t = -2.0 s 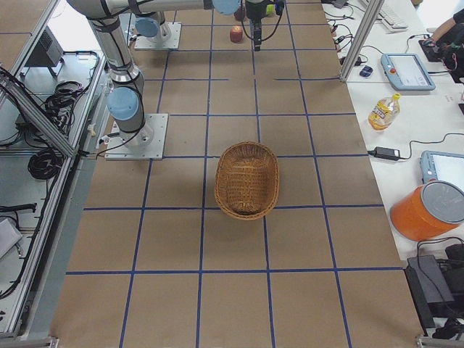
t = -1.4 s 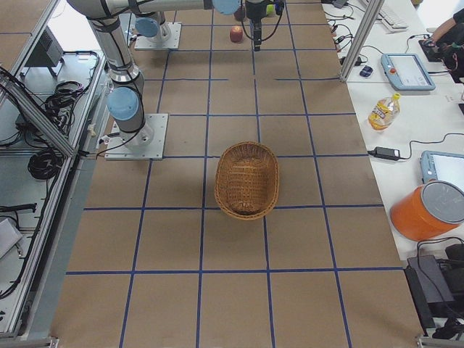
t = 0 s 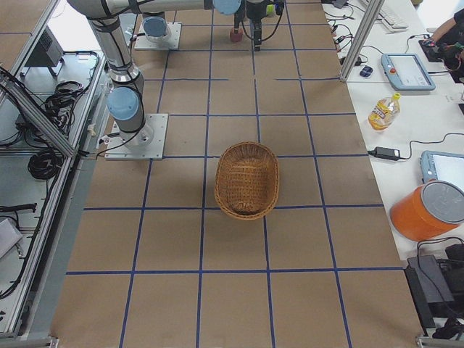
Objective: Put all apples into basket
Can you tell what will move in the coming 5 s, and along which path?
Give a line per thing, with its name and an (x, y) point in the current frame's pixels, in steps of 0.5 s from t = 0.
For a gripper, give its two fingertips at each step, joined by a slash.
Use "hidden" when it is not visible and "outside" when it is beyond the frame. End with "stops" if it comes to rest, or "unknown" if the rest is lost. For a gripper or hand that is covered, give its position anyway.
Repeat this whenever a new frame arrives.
red apple: (236, 34) (238, 33) (240, 32) (247, 40) (256, 51) (257, 70) (257, 74) stops
robot's left gripper: (236, 26)/(235, 34) (236, 30)/(236, 38) (239, 30)/(238, 37) (247, 28)/(249, 36) (255, 47)/(258, 55) (256, 67)/(259, 75) (261, 54)/(263, 64) (258, 13)/(258, 23) outside/(246, 4) (238, 1)/(237, 8) (238, 6)/(237, 13)
robot's right gripper: (256, 36)/(257, 51) (256, 36)/(257, 51) (256, 36)/(257, 51) (256, 36)/(257, 51) (256, 36)/(257, 51) (253, 40)/(254, 55) (251, 52)/(251, 66) (256, 71)/(257, 85) (265, 69)/(265, 82) (263, 64)/(263, 76) (260, 72)/(260, 83)

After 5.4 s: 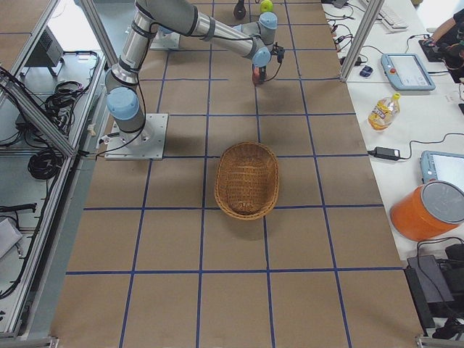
red apple: (258, 77) (266, 78) (261, 121) (253, 171) (251, 186) (251, 195) stops
dark purple apple: (240, 12) (241, 6) (249, 26) (258, 49) (260, 62) (260, 71) stops
robot's left gripper: (240, 9)/(239, 16) (241, 5)/(240, 11) (253, 12)/(253, 18) (258, 46)/(260, 53) (258, 64)/(261, 72) (259, 60)/(262, 69) (263, 21)/(264, 30) outside outside outside/(268, 1) (267, 3)/(265, 7)
robot's right gripper: (261, 73)/(261, 83) (268, 74)/(269, 85) (271, 107)/(273, 121) (256, 164)/(259, 180) (246, 192)/(251, 208) (252, 184)/(257, 204) (260, 153)/(265, 171) (270, 99)/(271, 114) (275, 66)/(274, 78) (268, 60)/(267, 71) (263, 64)/(263, 76)

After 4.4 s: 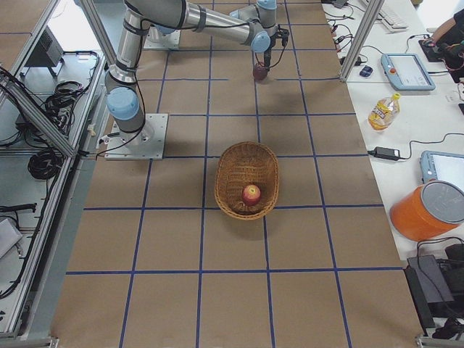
dark purple apple: (260, 71) (260, 71) (265, 76) (271, 83) (273, 98) (263, 132) (253, 166) (251, 174) stops
green apple: hidden hidden hidden hidden (266, 17) (264, 43) (263, 69) (262, 75) stops
robot's left gripper: outside (267, 2)/(266, 6) (266, 5)/(265, 7) (265, 2)/(265, 5) (265, 14)/(267, 18) (269, 48)/(272, 54) (263, 67)/(265, 75) (266, 53)/(268, 62) (267, 14)/(268, 23) outside outside
robot's right gripper: (269, 59)/(268, 71) (264, 63)/(263, 74) (262, 68)/(262, 78) (272, 67)/(271, 78) (276, 98)/(277, 111) (260, 157)/(263, 172) (253, 166)/(257, 182) (257, 148)/(261, 165) (270, 98)/(271, 113) (271, 63)/(269, 76) (266, 64)/(264, 76)

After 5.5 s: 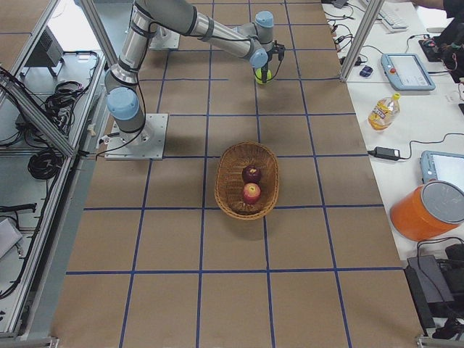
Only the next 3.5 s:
green apple: (262, 75) (270, 81) (265, 106) (253, 145) (252, 152) stops
robot's right gripper: (265, 72)/(264, 83) (271, 74)/(271, 83) (272, 102)/(273, 113) (255, 143)/(258, 157) (253, 147)/(257, 165) (255, 123)/(260, 143) (257, 65)/(258, 83) (253, 40)/(250, 56)

